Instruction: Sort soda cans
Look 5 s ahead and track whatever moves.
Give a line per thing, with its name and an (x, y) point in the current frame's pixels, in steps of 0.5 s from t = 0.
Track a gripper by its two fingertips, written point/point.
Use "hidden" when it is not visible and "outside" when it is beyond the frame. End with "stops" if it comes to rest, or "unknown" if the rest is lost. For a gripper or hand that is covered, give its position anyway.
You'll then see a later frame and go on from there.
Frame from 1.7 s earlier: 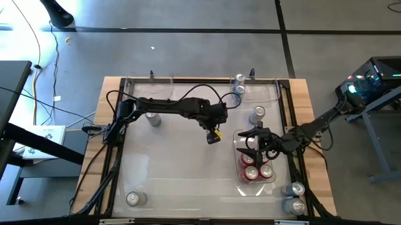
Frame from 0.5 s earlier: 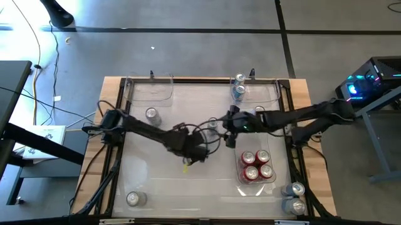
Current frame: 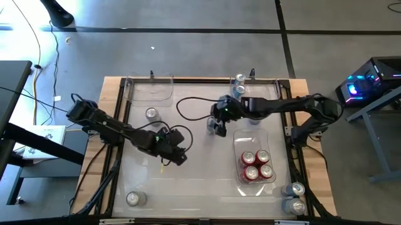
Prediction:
blue and silver soda can: (212, 126) (216, 119) (219, 112) (250, 86) (253, 82) (248, 84) stops
robot's right gripper: (209, 127)/(211, 115) (209, 129)/(210, 118) (216, 109)/(220, 101) (254, 73)/(262, 68) (252, 77)/(259, 75) (247, 77)/(254, 75) (244, 77)/(252, 75) (244, 78)/(252, 75) (242, 79)/(250, 76) (241, 76)/(249, 74) (243, 76)/(251, 72)

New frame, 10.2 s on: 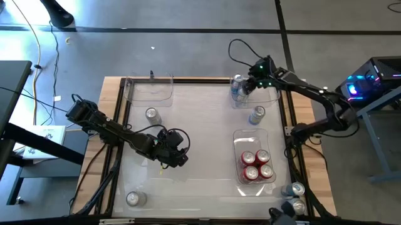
robot's right gripper: (245, 83)/(250, 80) (245, 84)/(253, 77) (244, 86)/(252, 80) (244, 86)/(251, 81) (245, 82)/(252, 78) (246, 79)/(253, 74) (243, 80)/(250, 75) (243, 79)/(252, 73) (243, 88)/(251, 82) (239, 94)/(247, 88) (236, 97)/(244, 91)

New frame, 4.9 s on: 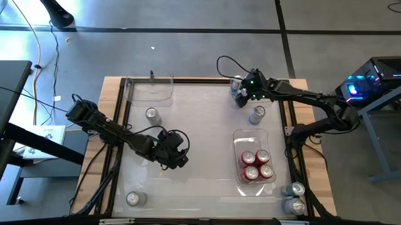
robot's left gripper: (182, 140)/(188, 149) (182, 140)/(189, 149) (182, 140)/(188, 149) (182, 143)/(188, 152) (191, 143)/(196, 155) (190, 137)/(196, 148) stops
robot's right gripper: (236, 97)/(244, 90) (234, 93)/(240, 88) (232, 93)/(240, 86) (237, 90)/(245, 82) (252, 141)/(251, 128) (273, 191)/(272, 179) (289, 186)/(293, 172) (292, 188)/(299, 175) (292, 187)/(299, 173) (288, 191)/(294, 177) (290, 198)/(297, 185)

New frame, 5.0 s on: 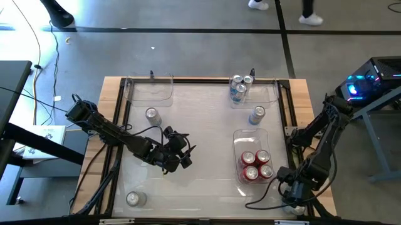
blue and silver soda can: (293, 189) hidden (273, 152) (269, 145) (259, 117) (253, 100) (250, 96) (249, 93) stops
red soda can: (261, 158) (261, 158) (257, 155) (250, 147) (247, 142) stops
robot's right gripper: (290, 198)/(297, 185) (292, 192)/(296, 184) (284, 168)/(291, 162) (271, 145)/(278, 140) (263, 121)/(270, 116) (256, 94)/(263, 89) (249, 96)/(255, 91) (247, 94)/(252, 89) (246, 97)/(252, 91) (247, 96)/(254, 89) (257, 93)/(265, 85)

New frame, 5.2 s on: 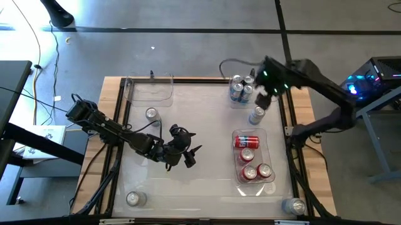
robot's right gripper: (257, 101)/(264, 91) (253, 144)/(254, 134) (253, 146)/(254, 139) (249, 146)/(249, 136) (248, 148)/(247, 136) (249, 147)/(248, 135) (249, 150)/(247, 137) (250, 146)/(248, 135) (248, 144)/(247, 135) (250, 139)/(250, 135) (250, 142)/(249, 129)

